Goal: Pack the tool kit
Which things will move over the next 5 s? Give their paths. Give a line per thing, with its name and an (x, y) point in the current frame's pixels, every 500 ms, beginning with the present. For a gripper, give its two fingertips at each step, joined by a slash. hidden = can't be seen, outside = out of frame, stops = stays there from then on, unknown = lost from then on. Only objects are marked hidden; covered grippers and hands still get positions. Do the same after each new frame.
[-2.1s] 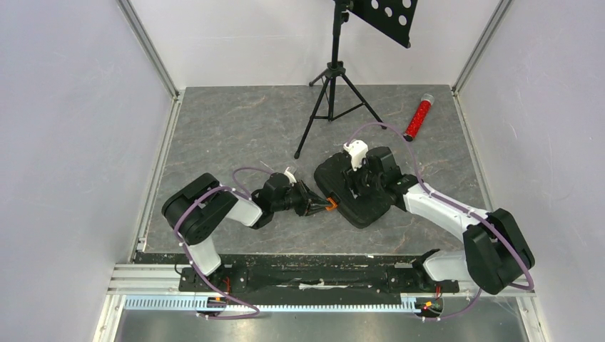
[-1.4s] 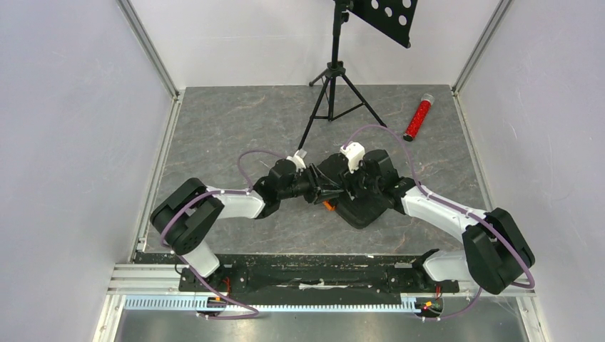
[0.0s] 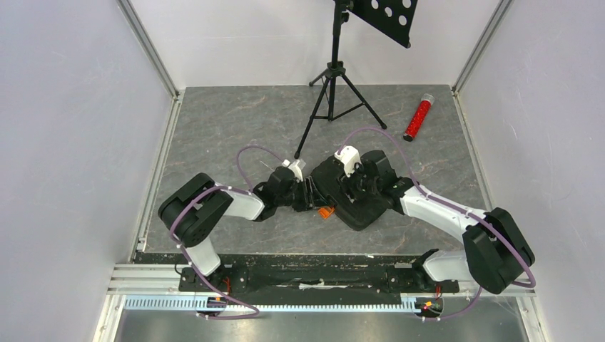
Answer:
robot's right gripper: (339, 191)/(347, 182) (338, 191)/(346, 182) (338, 191)/(345, 182) (337, 190)/(345, 181) (331, 214)/(343, 190) (337, 214)/(351, 191) (335, 211)/(349, 190) (336, 203)/(348, 189) (336, 194)/(348, 186) (335, 193)/(347, 185) (331, 194)/(345, 184)

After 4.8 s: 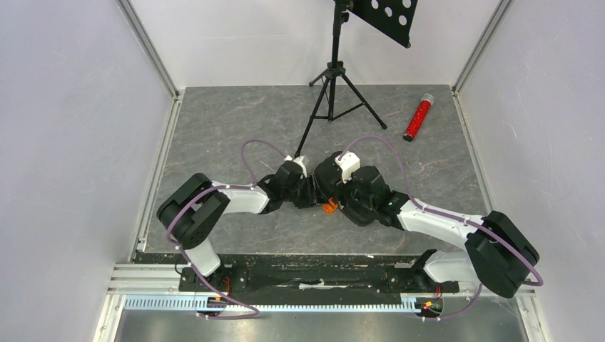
robot's left gripper: (320, 203)/(328, 202) (325, 205)/(332, 204) (326, 202)/(334, 204) (333, 203)/(337, 205) (333, 204)/(336, 204) (334, 205)/(338, 203) (334, 205)/(338, 203) (334, 205)/(338, 203) (333, 199)/(339, 197) (324, 199)/(328, 198) (332, 201)/(334, 200)
robot's right gripper: (332, 194)/(345, 184) (333, 197)/(351, 183) (336, 194)/(354, 180) (336, 194)/(354, 179) (336, 194)/(354, 180) (337, 206)/(351, 187) (335, 214)/(341, 202) (338, 212)/(340, 209) (341, 207)/(342, 206) (341, 204)/(342, 202) (342, 203)/(343, 201)

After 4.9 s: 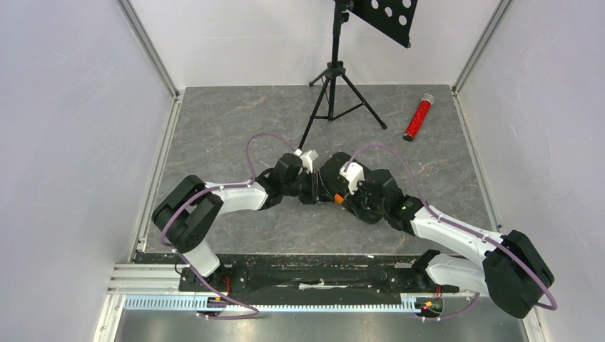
robot's left gripper: (331, 201)/(334, 201) (339, 198)/(339, 198) (332, 202)/(336, 201) (326, 203)/(334, 204) (329, 206)/(337, 207) (337, 205)/(343, 206) (341, 208)/(345, 207) (342, 207)/(346, 204) (343, 208)/(347, 205) (343, 208)/(348, 205) (346, 204)/(350, 201)
robot's right gripper: (342, 203)/(343, 201) (342, 201)/(344, 198) (341, 201)/(346, 194) (356, 180)/(379, 166) (351, 186)/(370, 173) (349, 184)/(366, 171) (349, 185)/(366, 172) (349, 187)/(365, 175) (347, 197)/(362, 179) (350, 219)/(361, 196) (354, 208)/(364, 193)

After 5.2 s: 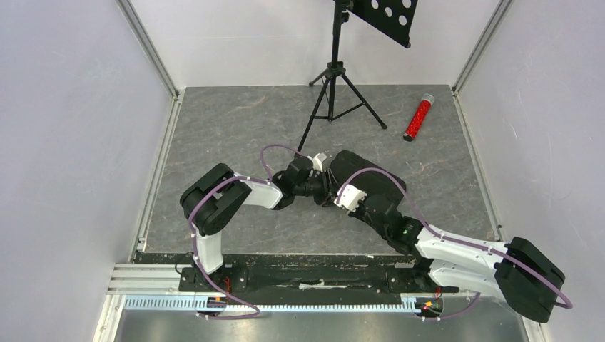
robot's right gripper: (356, 199)/(359, 196) (357, 190)/(358, 188) (354, 191)/(361, 183) (366, 176)/(384, 166) (364, 181)/(381, 173) (363, 179)/(379, 172) (359, 182)/(375, 175) (353, 199)/(366, 188) (350, 209)/(359, 196) (352, 205)/(366, 188) (353, 203)/(364, 189)

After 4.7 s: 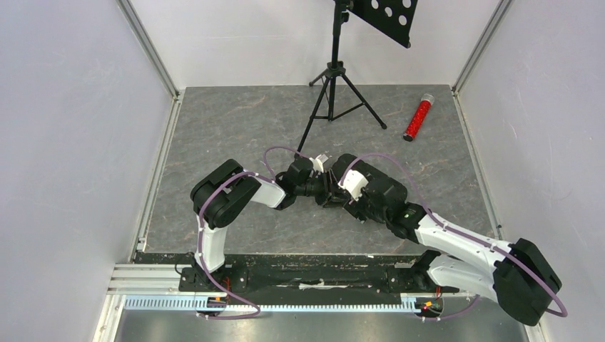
robot's left gripper: (348, 203)/(352, 200) (348, 200)/(352, 197) (342, 192)/(347, 190) (340, 205)/(346, 203) (344, 201)/(349, 202) (348, 204)/(348, 204) (349, 205)/(349, 205) (351, 205)/(351, 205) (352, 205)/(352, 205) (352, 205)/(352, 205) (347, 201)/(353, 199)
robot's right gripper: (352, 206)/(365, 190) (354, 199)/(365, 187) (355, 191)/(363, 184) (355, 191)/(363, 184) (354, 191)/(362, 185) (355, 193)/(362, 186) (352, 209)/(355, 204) (350, 216)/(352, 211) (351, 213)/(353, 210) stops

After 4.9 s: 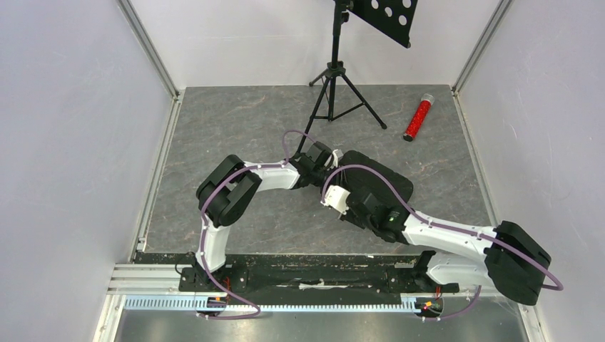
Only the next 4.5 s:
robot's left gripper: (349, 202)/(353, 201) (335, 195)/(339, 194) (347, 212)/(350, 211) (350, 208)/(354, 207) (353, 206)/(356, 205) (358, 204)/(361, 202) (359, 204)/(362, 202) (352, 209)/(357, 206) (353, 203)/(360, 198) (352, 201)/(358, 198)
robot's right gripper: (352, 210)/(352, 210) (353, 208)/(353, 208) (353, 206)/(353, 206) (354, 205)/(354, 205) (355, 203)/(355, 202) (358, 195)/(364, 189) (363, 195)/(370, 189) stops

